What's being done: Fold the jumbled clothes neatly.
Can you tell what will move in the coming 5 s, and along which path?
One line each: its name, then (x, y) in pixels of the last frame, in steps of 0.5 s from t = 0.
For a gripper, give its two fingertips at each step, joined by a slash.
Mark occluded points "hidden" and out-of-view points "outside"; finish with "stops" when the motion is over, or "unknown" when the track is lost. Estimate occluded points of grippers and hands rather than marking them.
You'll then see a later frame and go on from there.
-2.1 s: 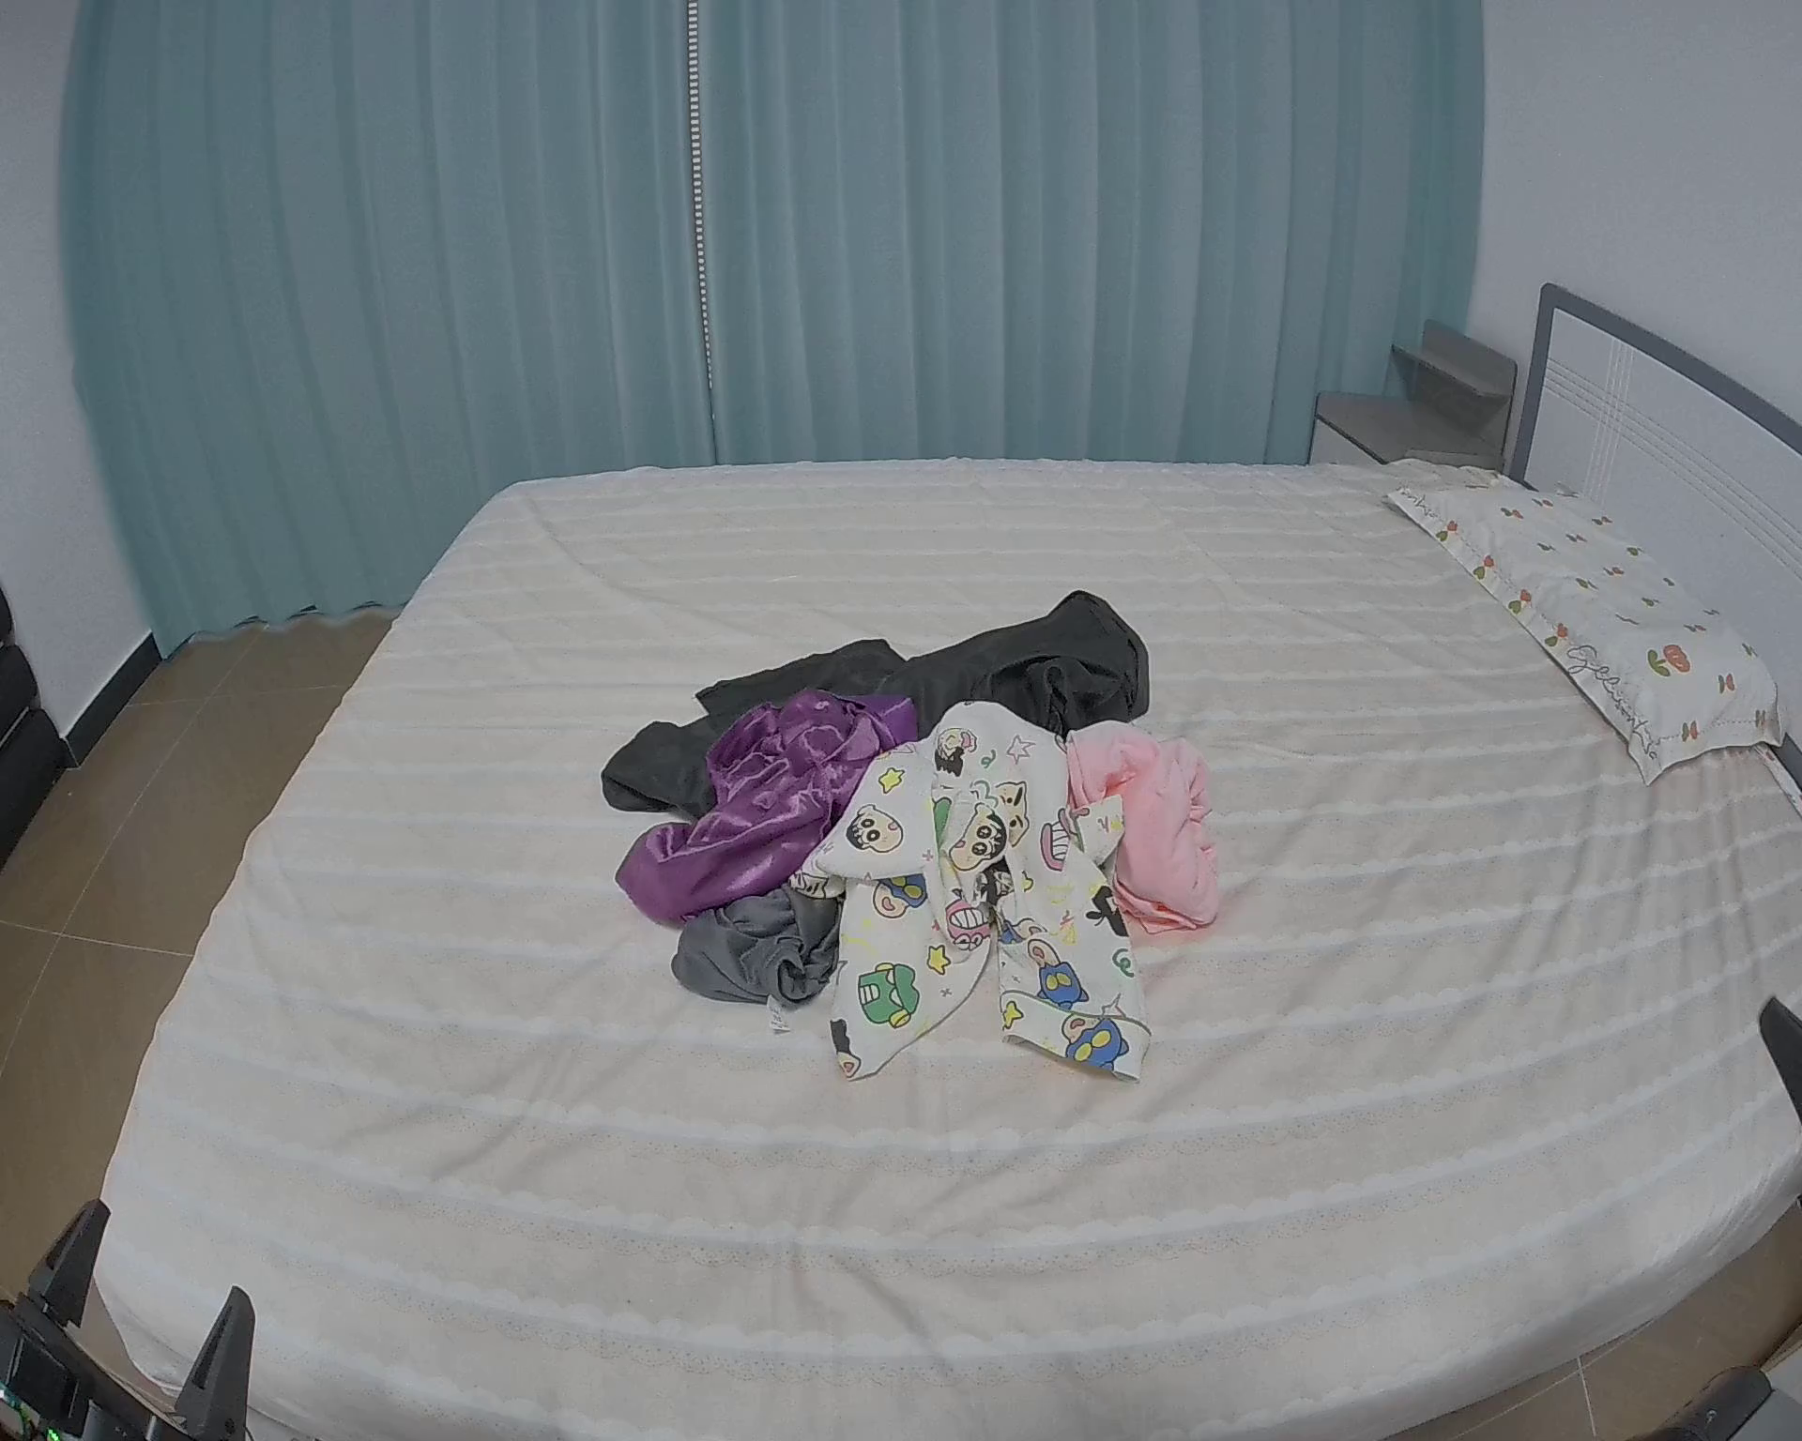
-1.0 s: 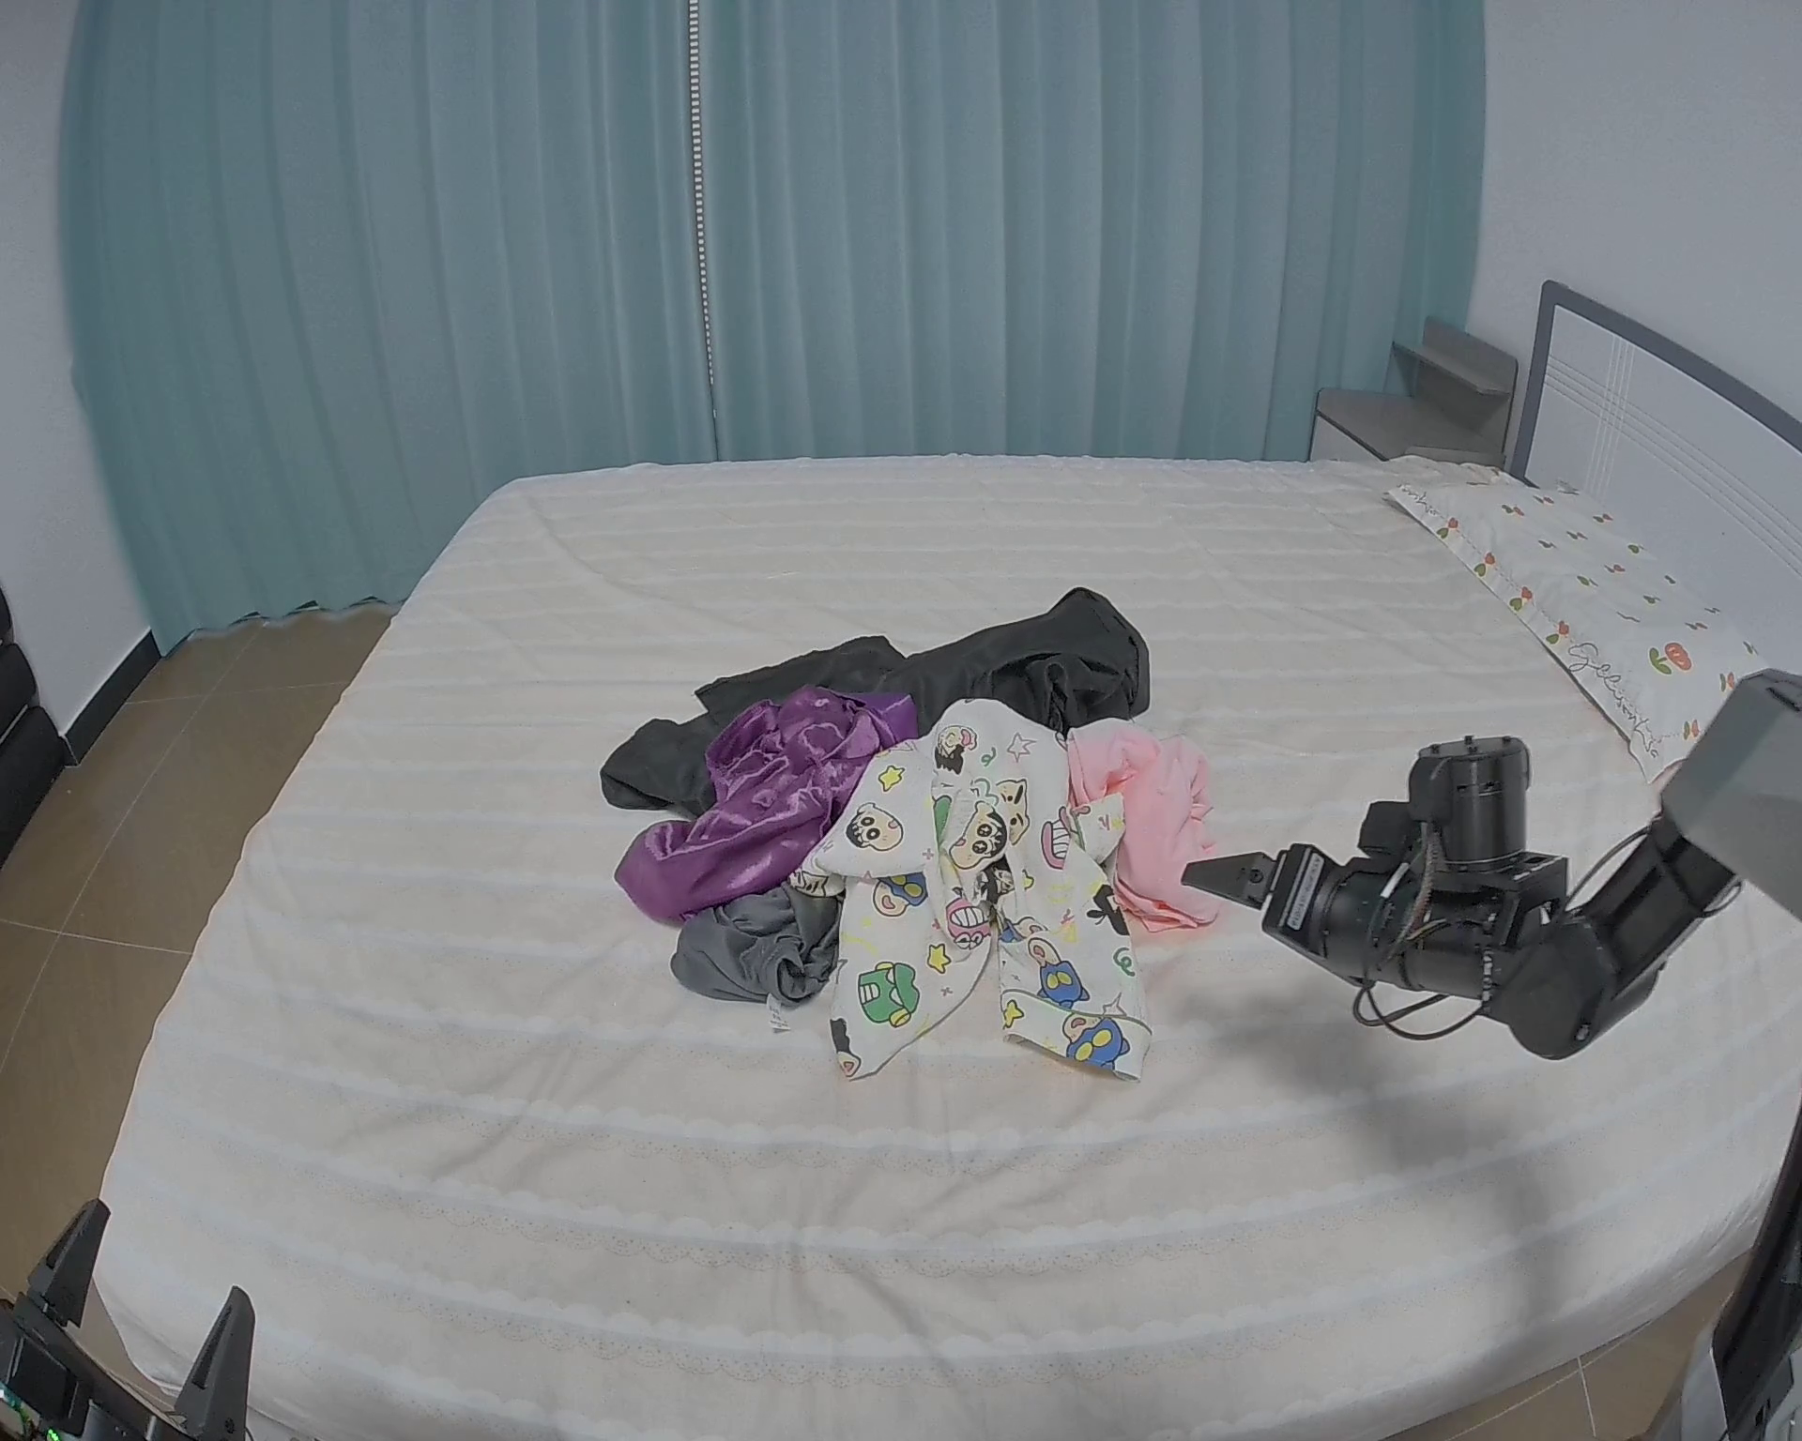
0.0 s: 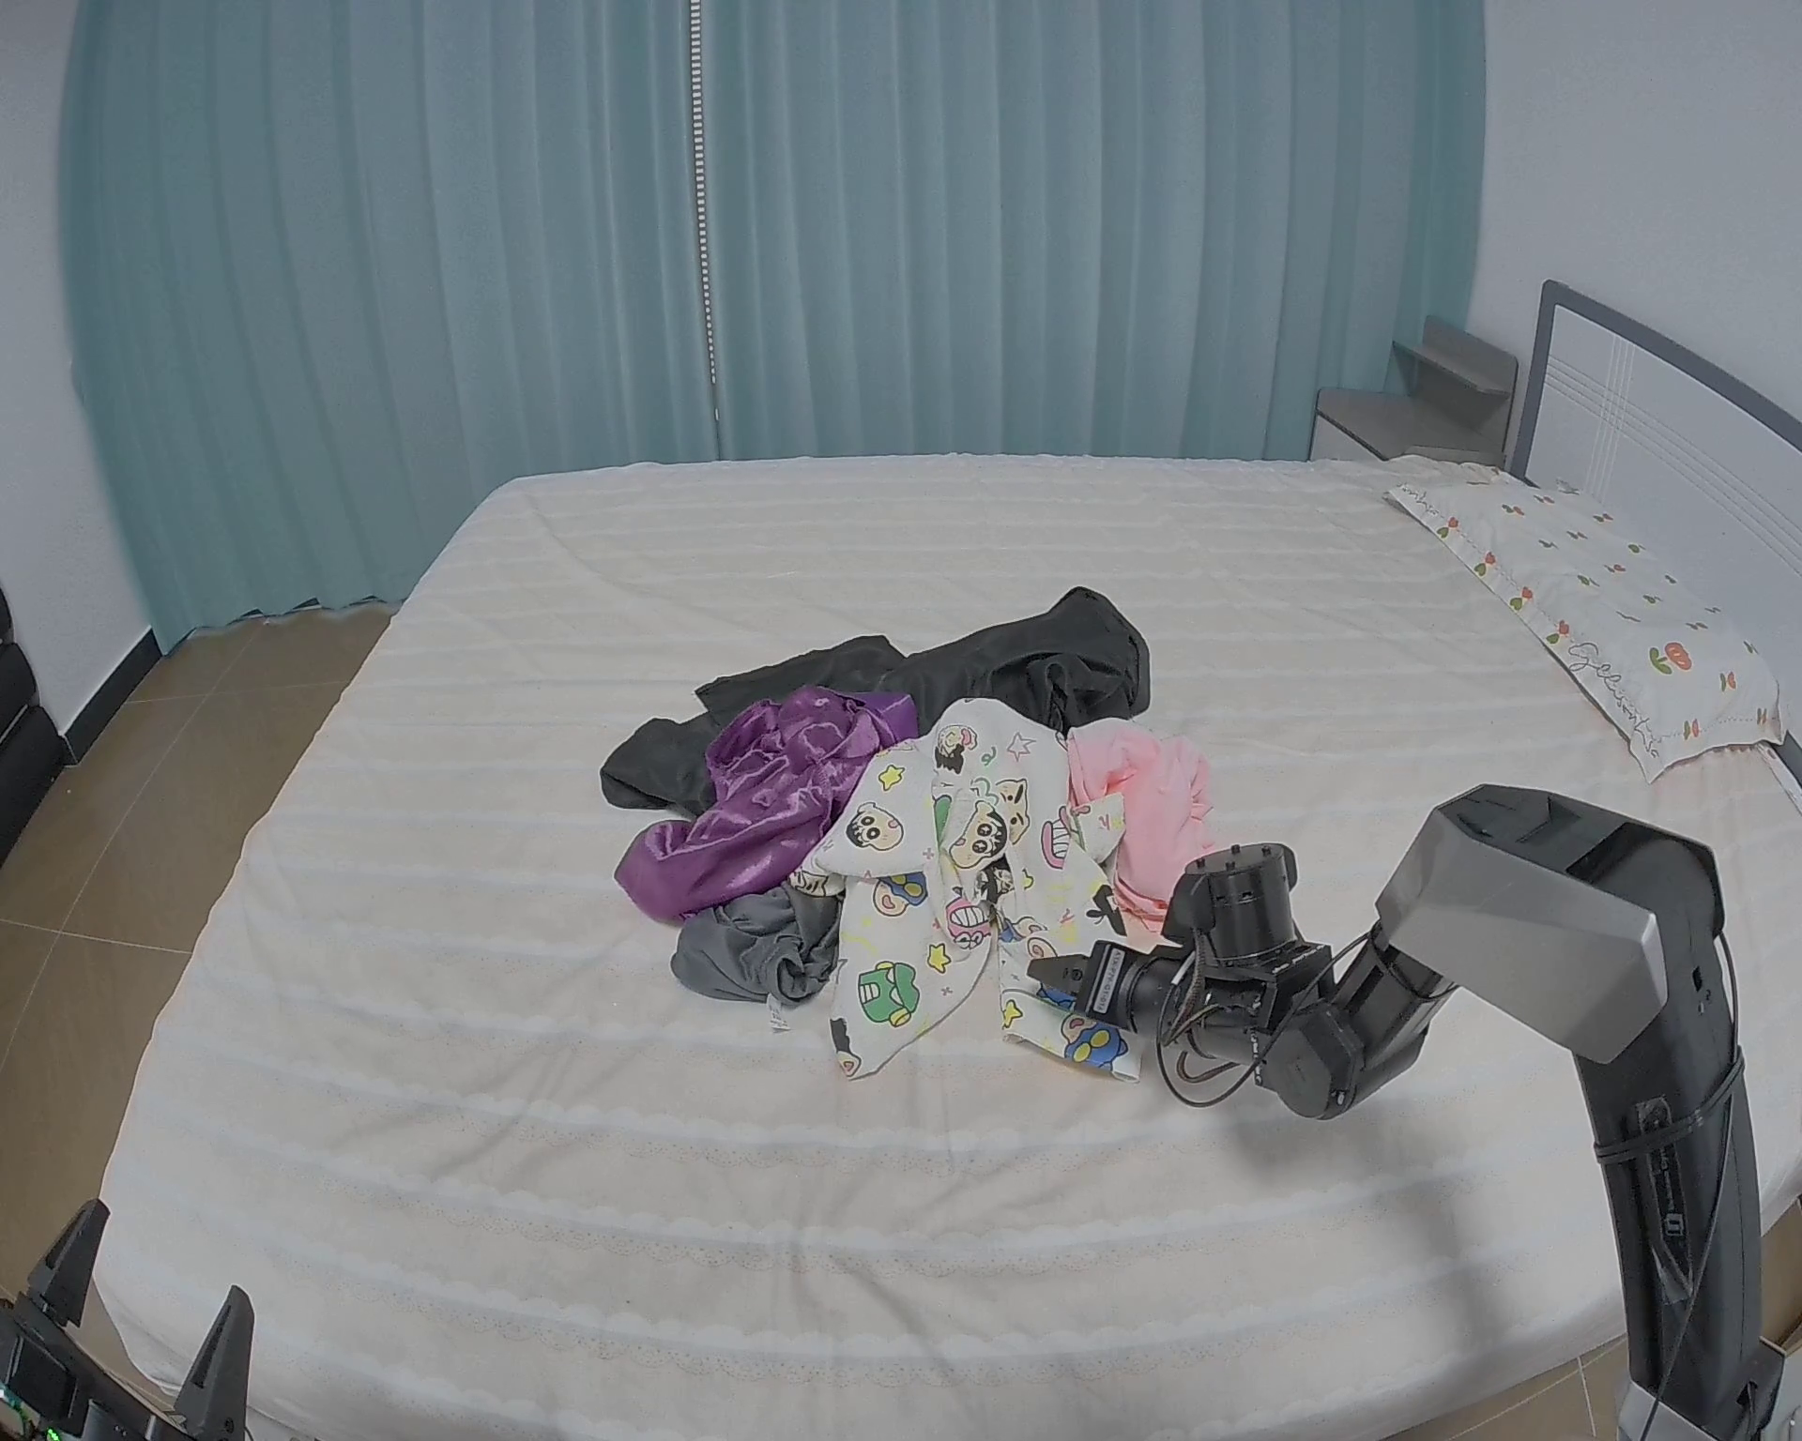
white cartoon-print pajama shirt: (977, 881) (992, 886) (1007, 891) (1027, 895) (1068, 895) (1098, 888) (1109, 874) (1112, 865) (1119, 881) (1129, 915) (1140, 948)
robot's left gripper: (105, 1206)/(237, 1289) (105, 1206)/(237, 1290) (105, 1206)/(237, 1290) (82, 1185)/(207, 1268) (215, 1117)/(325, 1266) (522, 1071)/(643, 1203) (780, 1065)/(917, 1151) (865, 1132)/(994, 1196) (885, 1078)/(1013, 1123) (880, 1082)/(886, 1084) (745, 945)/(752, 945)
robot's right gripper: (1046, 968)/(1106, 989) (1093, 972)/(1097, 973) (1155, 982)/(1159, 983) (1205, 889)/(1207, 890) (1227, 721)/(1228, 722) (1227, 606)/(1227, 609) (1229, 557)/(1229, 560) (1224, 528)/(1224, 532) (1222, 521)/(1223, 525) (1264, 542)/(1265, 545) (1353, 624)/(1355, 627)

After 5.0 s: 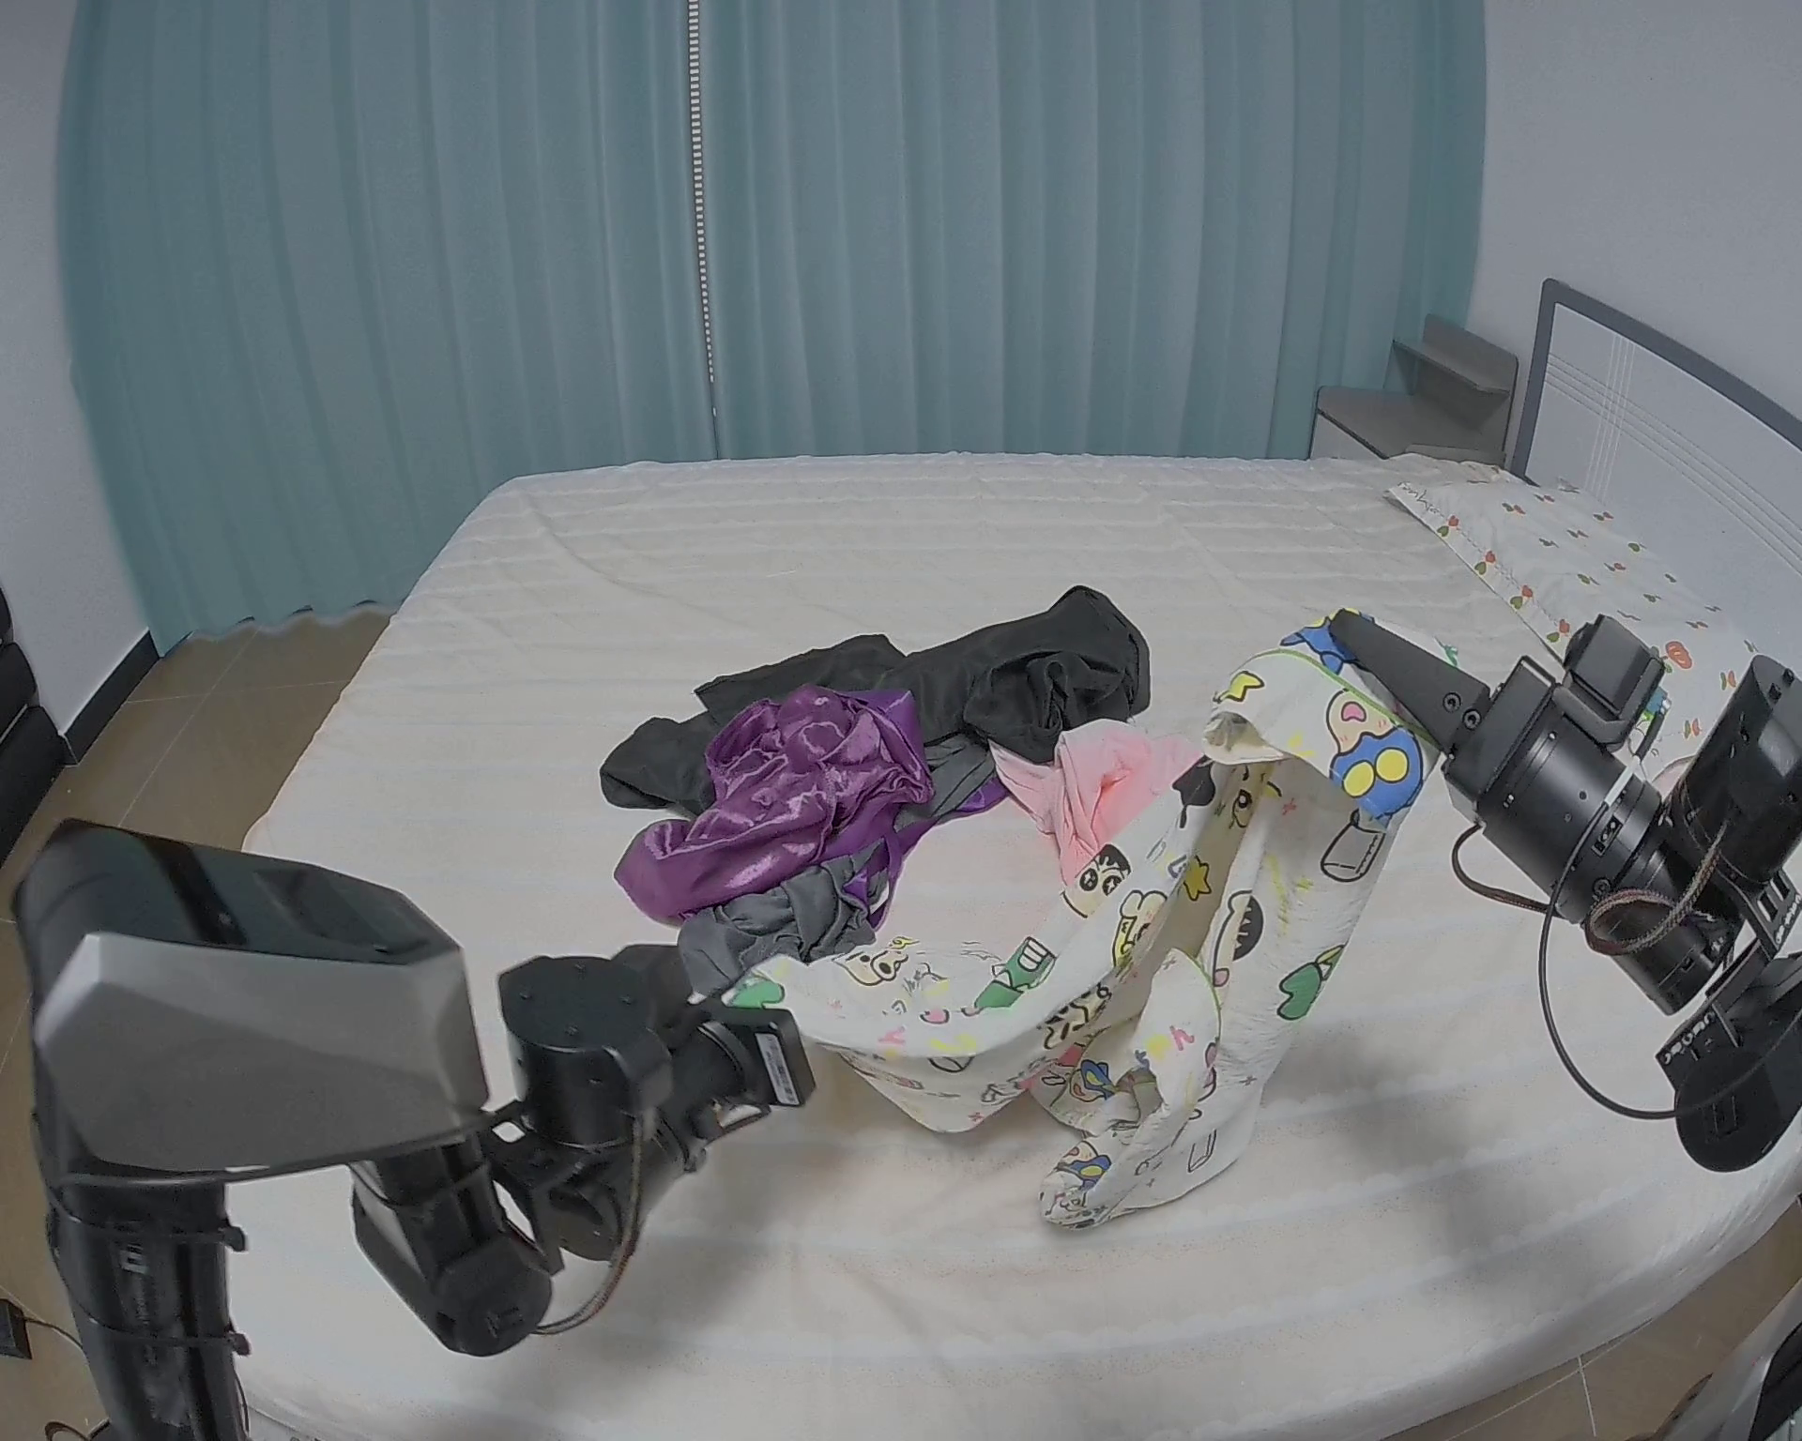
white cartoon-print pajama shirt: (1140, 948) (1044, 831) (974, 701) (963, 811) (966, 867) (968, 846) (975, 828) (983, 811) (993, 816) (1004, 822) (1013, 820)
robot's left gripper: (745, 945)/(752, 945) (542, 678)/(549, 676) (420, 417)/(427, 411) (454, 577)/(460, 572) (474, 658)/(481, 654) (487, 677)/(493, 673) (482, 665)/(488, 660) (495, 655)/(502, 651) (509, 631)/(516, 626) (541, 628)/(548, 624) (530, 618)/(537, 613)
robot's right gripper: (1353, 624)/(1355, 627) (1400, 544)/(1402, 547) (1402, 337)/(1404, 342) (1366, 448)/(1369, 453) (1353, 521)/(1356, 525) (1356, 521)/(1359, 525) (1402, 470)/(1405, 474) (1413, 455)/(1415, 460) (1427, 438)/(1430, 443) (1458, 425)/(1460, 430) (1483, 414)/(1484, 419)

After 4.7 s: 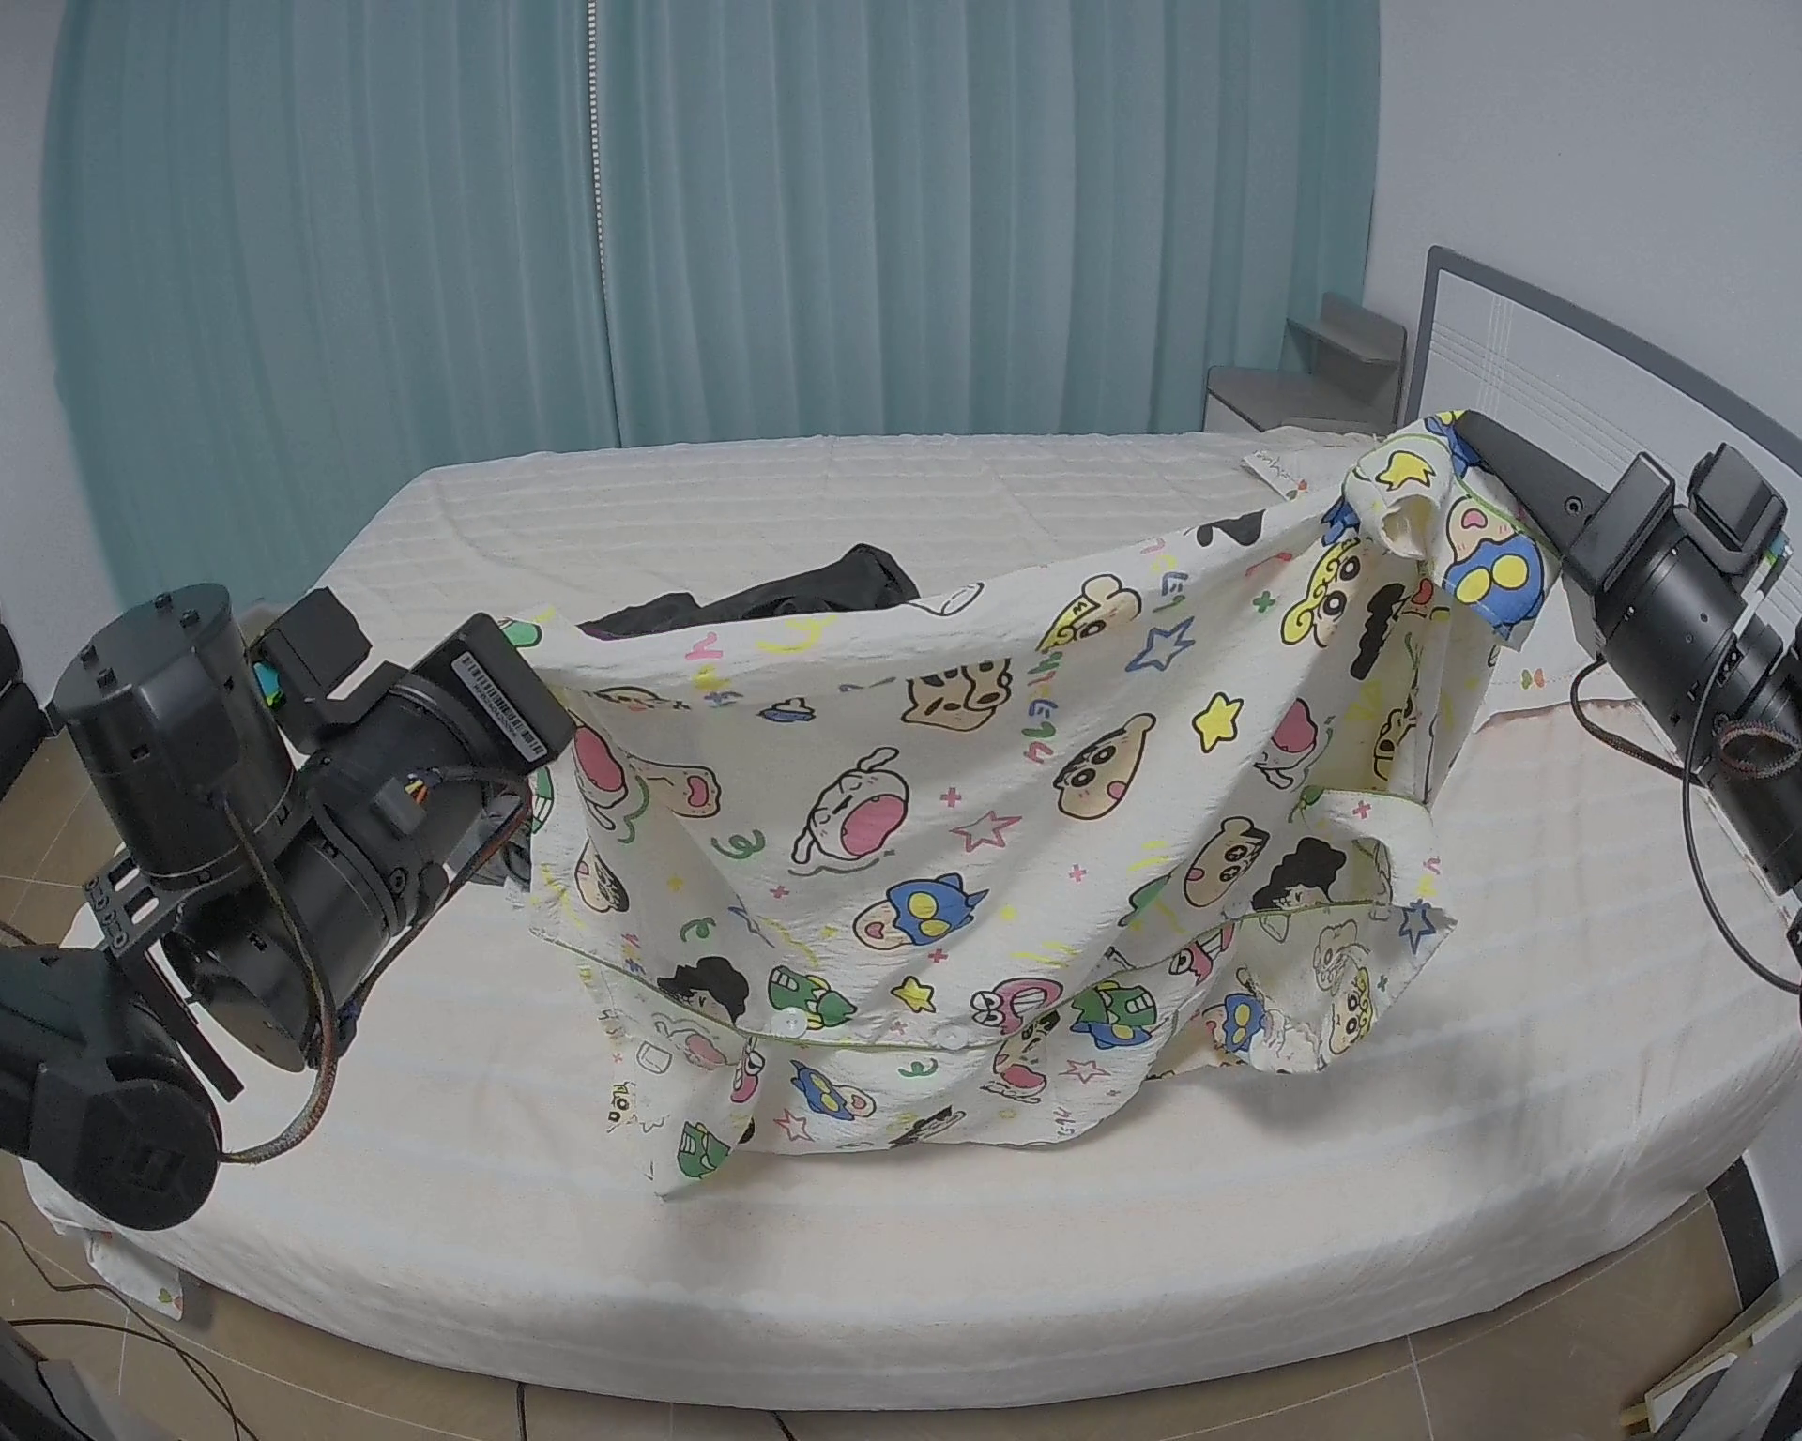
white cartoon-print pajama shirt: (1008, 825) (1016, 818) (1025, 811) (1025, 782) (1008, 825) (1008, 878) (1020, 922) (1040, 948) (1054, 1005) (1051, 1050) (1045, 1088)
robot's left gripper: (539, 627)/(546, 622) (528, 616)/(534, 611) (513, 623)/(519, 618) (450, 585)/(456, 579) (318, 536)/(324, 530) (288, 631)/(294, 626) (378, 749)/(385, 746) (489, 739)/(496, 735) (593, 746)/(600, 743) (695, 809)/(701, 808) (709, 837)/(716, 835)
robot's right gripper: (1469, 419)/(1471, 425) (1489, 408)/(1491, 413) (1507, 417)/(1509, 422) (1559, 430)/(1560, 435) (1692, 397)/(1690, 401) (1695, 447)/(1692, 450) (1593, 545)/(1593, 548) (1523, 571)/(1524, 574) (1455, 595)/(1457, 598) (1370, 680)/(1372, 682) (1323, 761)/(1326, 762)

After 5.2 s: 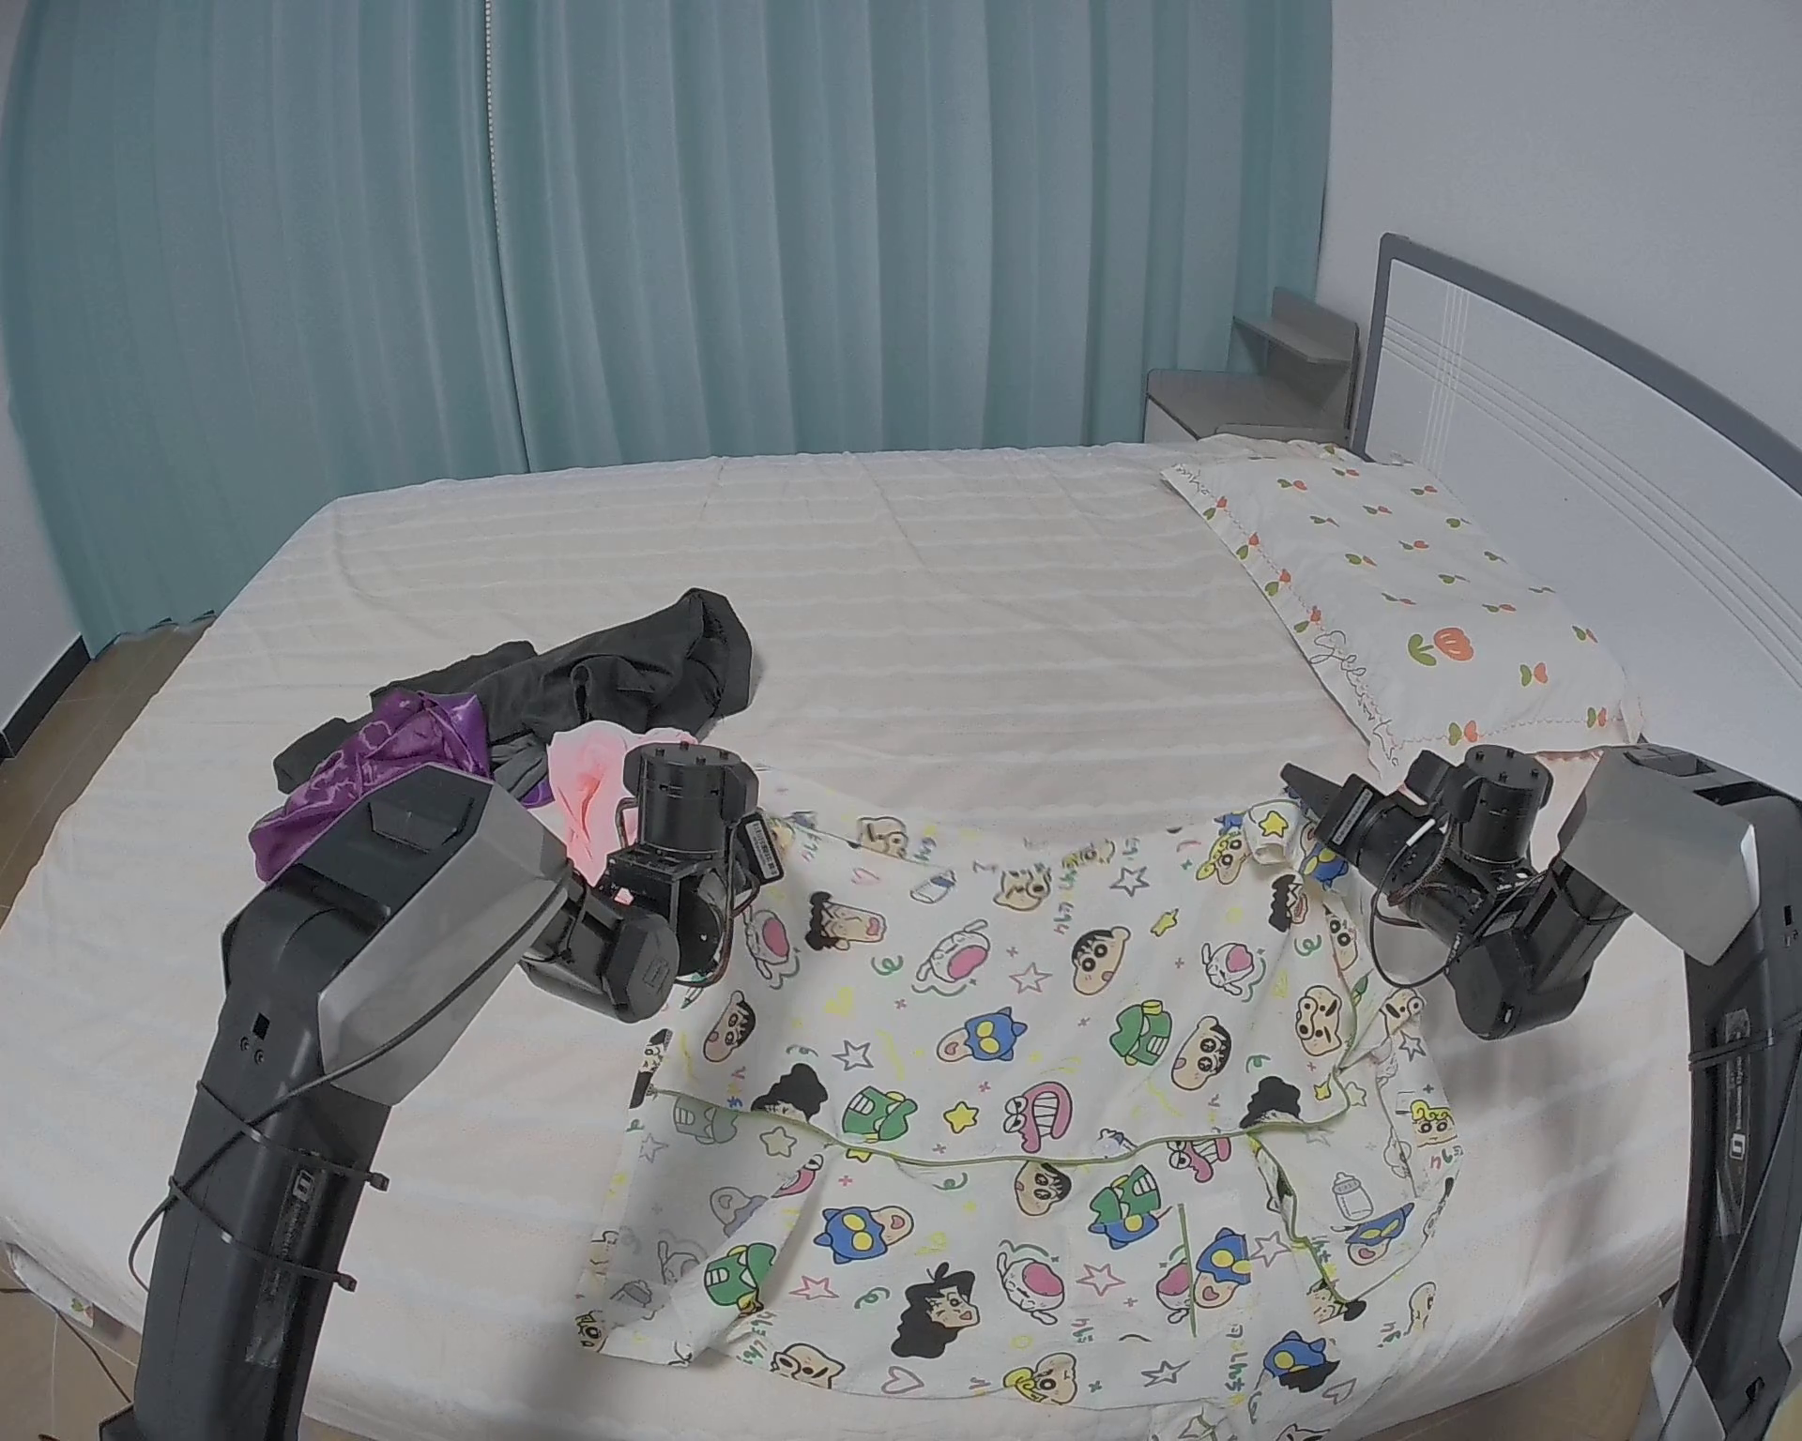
white cartoon-print pajama shirt: (1042, 1106) (1043, 1112) (1046, 1112) (1048, 1112) (1048, 1112) (1048, 1112) (1048, 1112) (1048, 1112) (1049, 1111) (1065, 1106) (1083, 1097)
robot's left gripper: (669, 851)/(757, 821) (630, 848)/(733, 808) (616, 876)/(719, 835) (600, 868)/(705, 822) (579, 907)/(682, 845) (578, 981)/(669, 891) (586, 1001)/(675, 909) (585, 1004)/(674, 911) (584, 1007)/(673, 915) (587, 1029)/(679, 939) (606, 1082)/(705, 1000)
robot's right gripper: (1282, 769)/(1322, 797) (1292, 741)/(1341, 814) (1339, 717)/(1369, 809) (1391, 710)/(1421, 804) (1415, 886)/(1471, 955) (1423, 1024)/(1487, 1055) (1384, 1034)/(1452, 1058) (1386, 1044)/(1455, 1068) (1417, 1059)/(1420, 1060) (1493, 991)/(1496, 992) (1508, 962)/(1514, 964)

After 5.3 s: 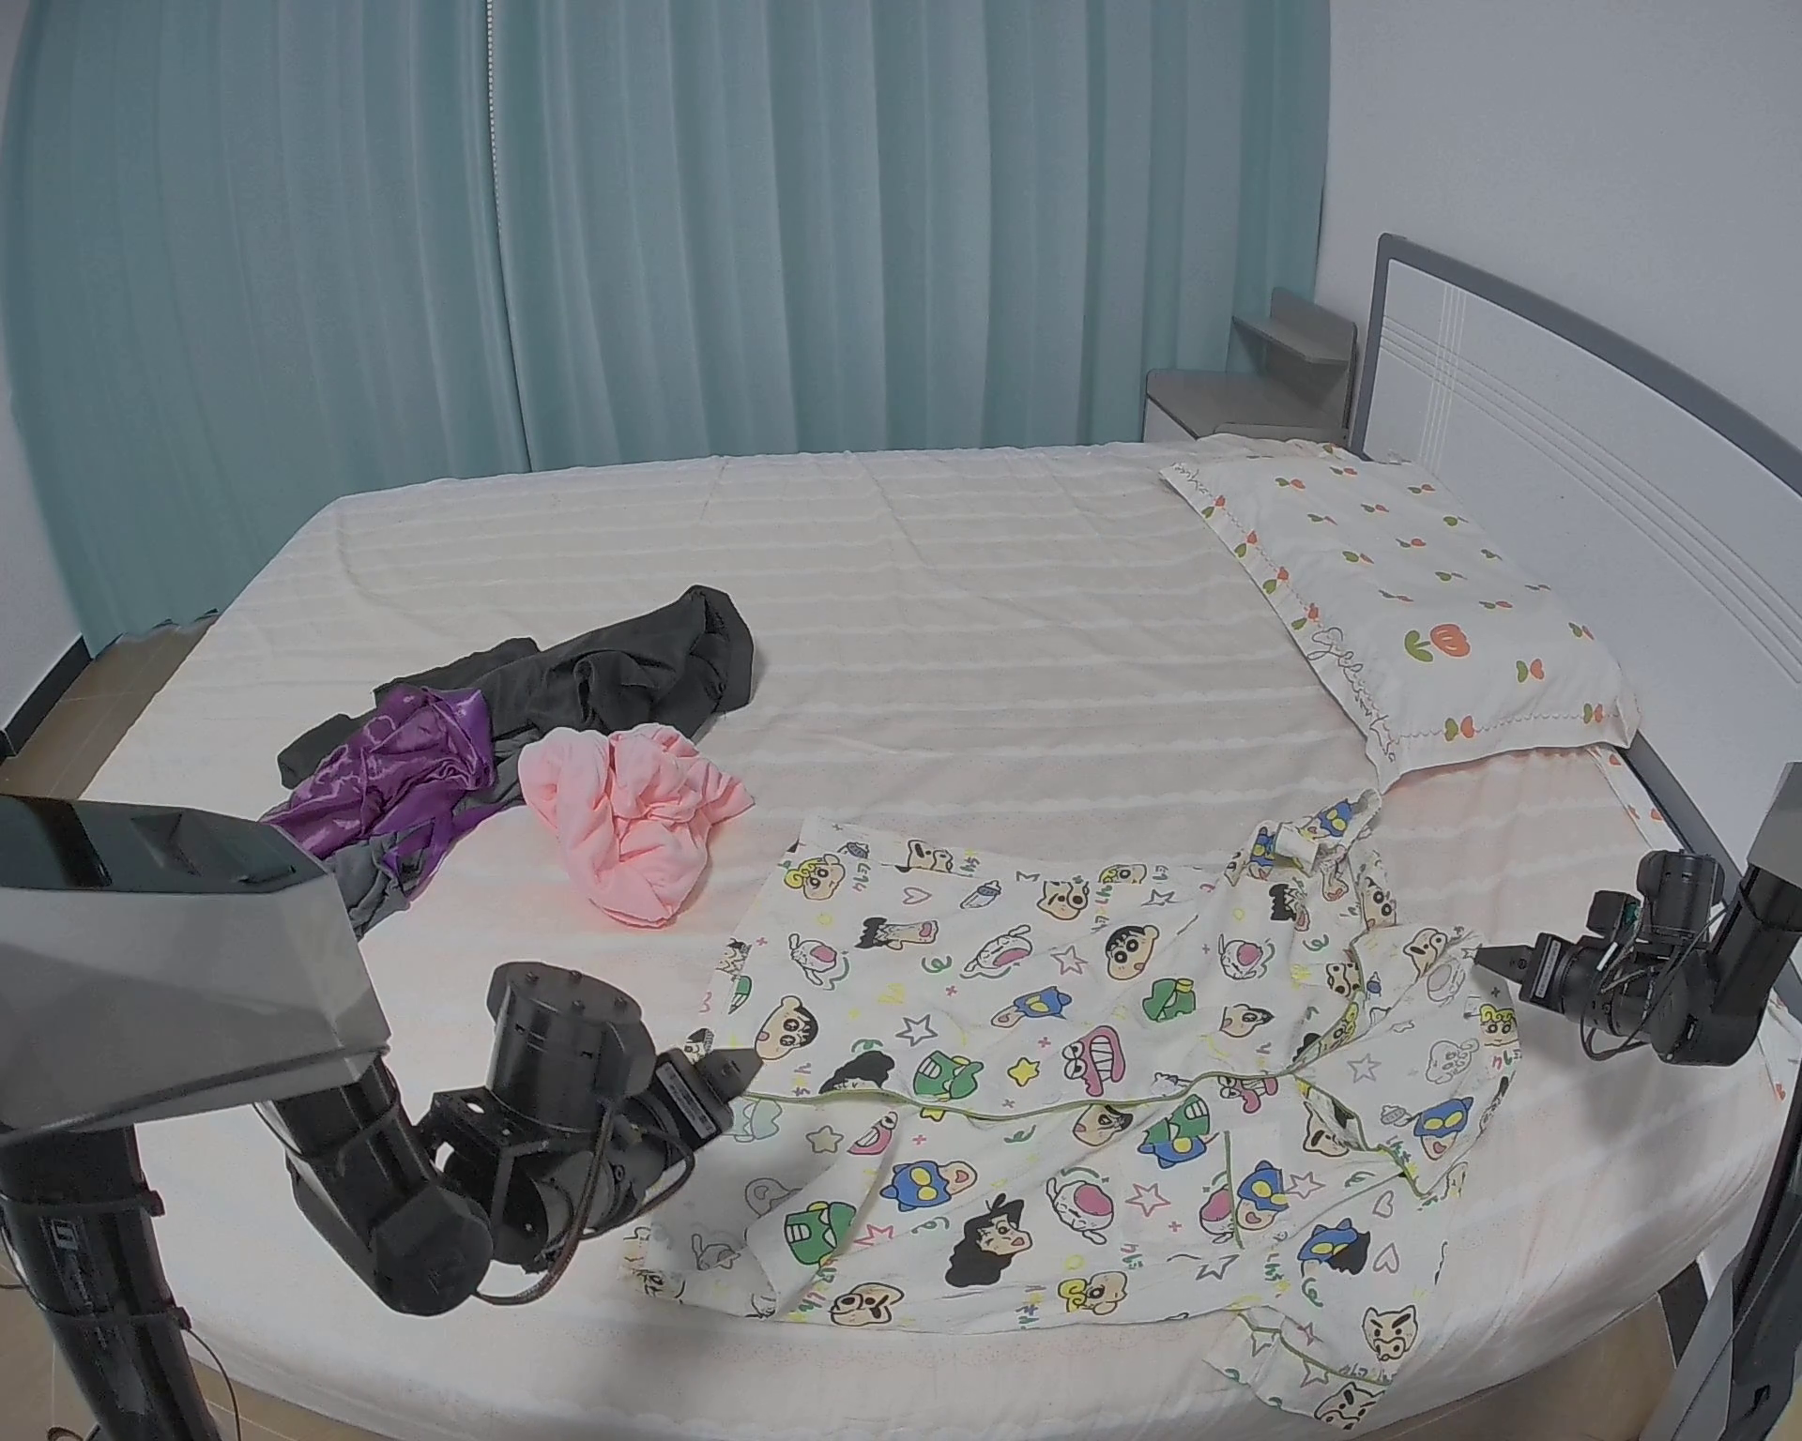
robot's left gripper: (646, 1145)/(757, 1073) (705, 1226)/(825, 1163) (747, 1278)/(868, 1213) (747, 1242)/(863, 1171) (753, 1228)/(863, 1154) (755, 1234)/(858, 1149) (759, 1232)/(863, 1148) (758, 1245)/(865, 1163) (792, 1218)/(797, 1215) (729, 1103)/(734, 1100) (698, 1059)/(703, 1057)
robot's right gripper: (1478, 955)/(1537, 979) (1491, 925)/(1549, 967) (1454, 976)/(1508, 1028) (1450, 989)/(1505, 1040) (1447, 989)/(1502, 1040) stops

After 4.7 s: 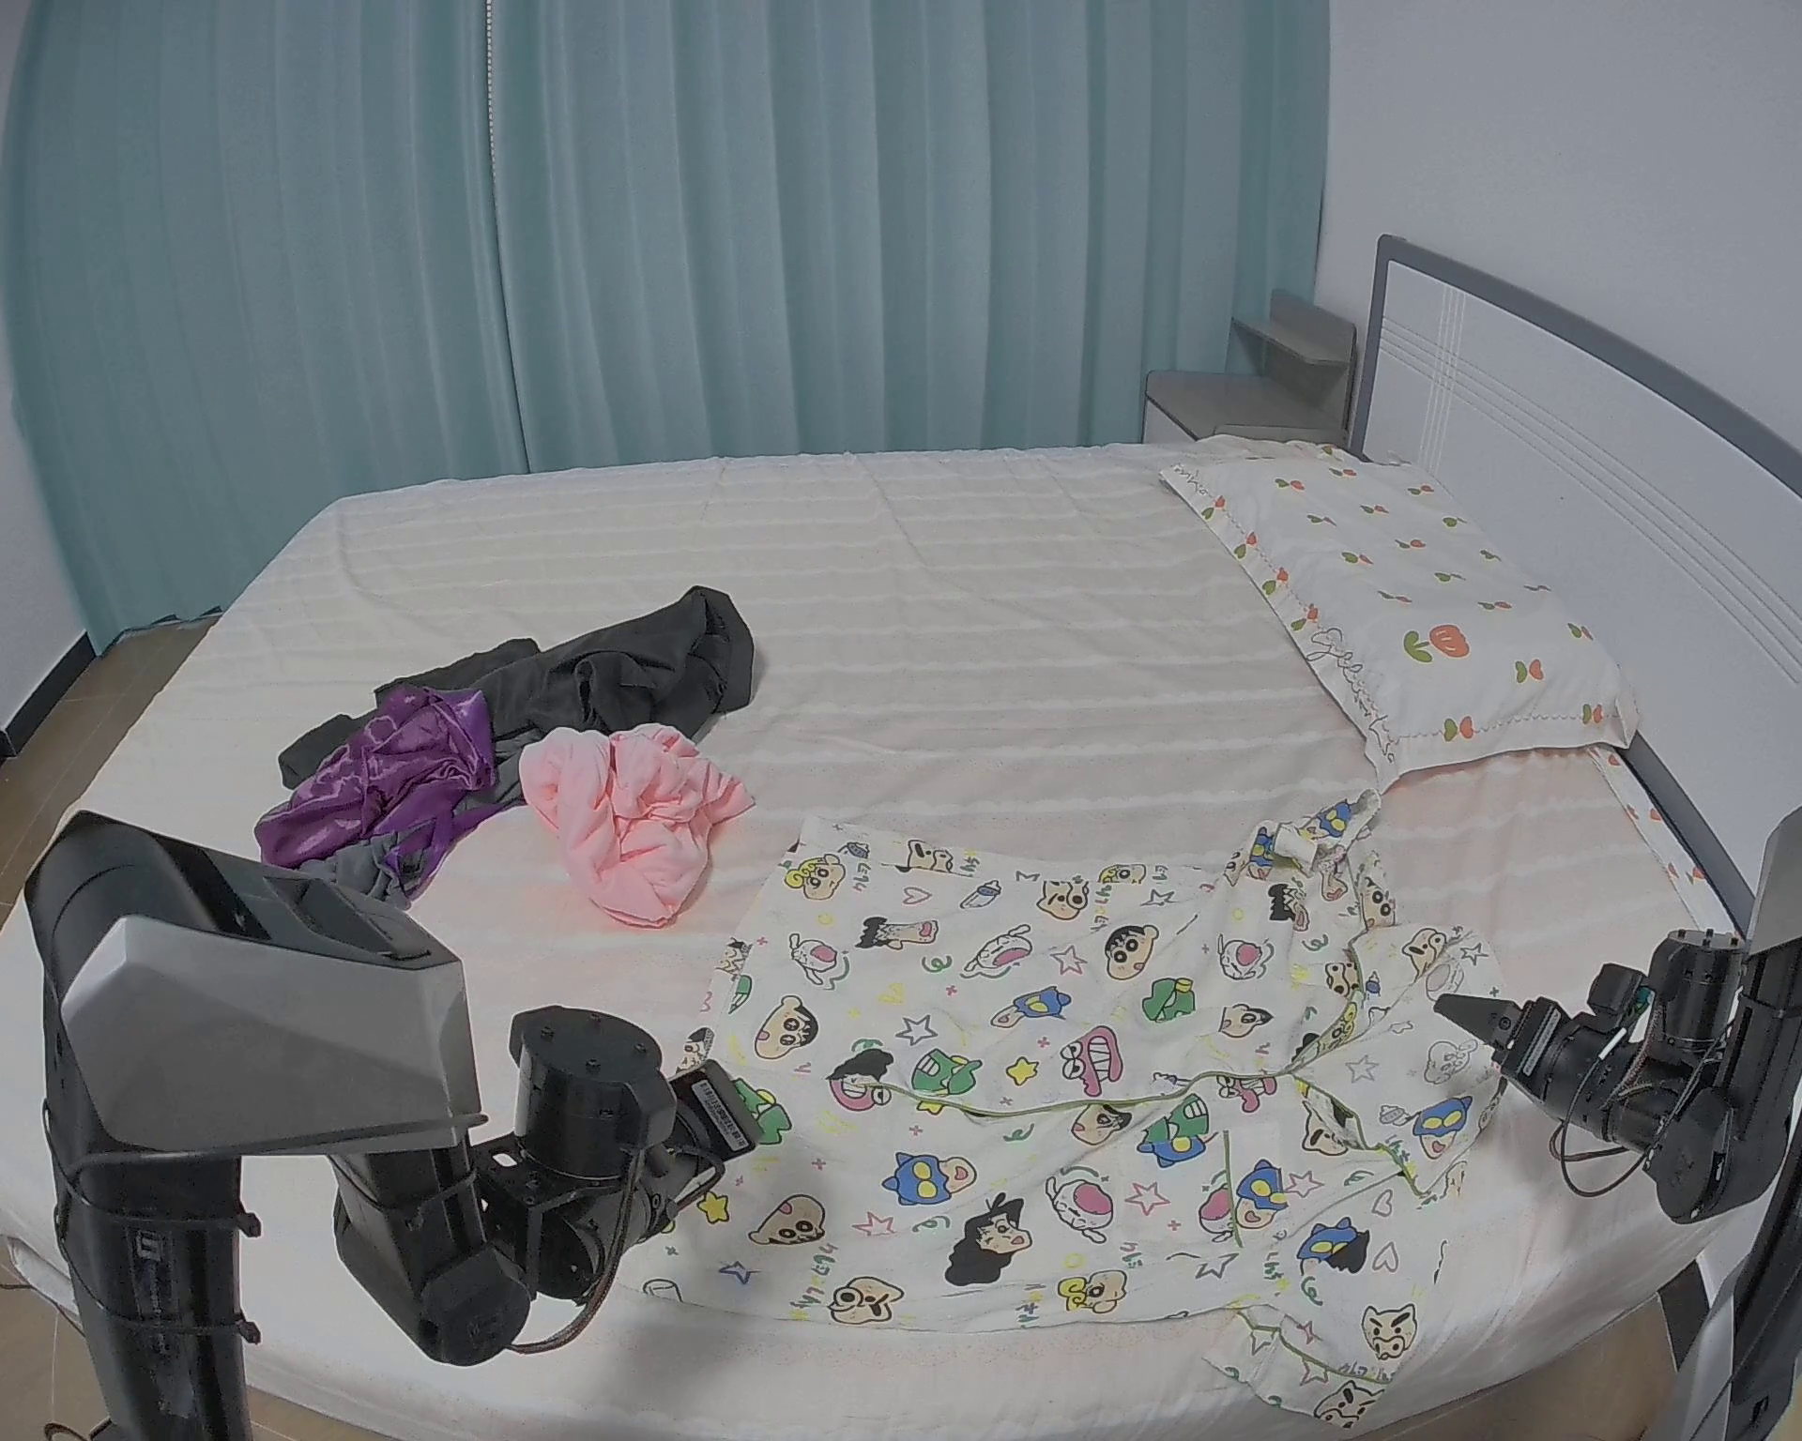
white cartoon-print pajama shirt: (1090, 1092) (1088, 1090) (1083, 1088) (1078, 1083) (1078, 1080) (1078, 1079) (1075, 1061) (1071, 1048) (1070, 1043) (1066, 994) (1062, 971)
robot's left gripper: (708, 1074)/(714, 1071) (698, 1053)/(703, 1051) (666, 1044)/(671, 1042) (642, 1025)/(646, 1023) (592, 1046)/(687, 1005) (564, 1111)/(659, 1040) (564, 1134)/(655, 1062) (617, 1205)/(722, 1151) (619, 1214)/(725, 1160) (625, 1198)/(730, 1140) (653, 1140)/(753, 1077)
robot's right gripper: (1443, 1002)/(1498, 1052) (1443, 1002)/(1499, 1052) (1440, 1012)/(1497, 1060) (1438, 1019)/(1496, 1065) (1438, 1026)/(1496, 1073) (1429, 1082)/(1496, 1110) (1422, 1095)/(1491, 1118) (1387, 1133)/(1459, 1147) stops

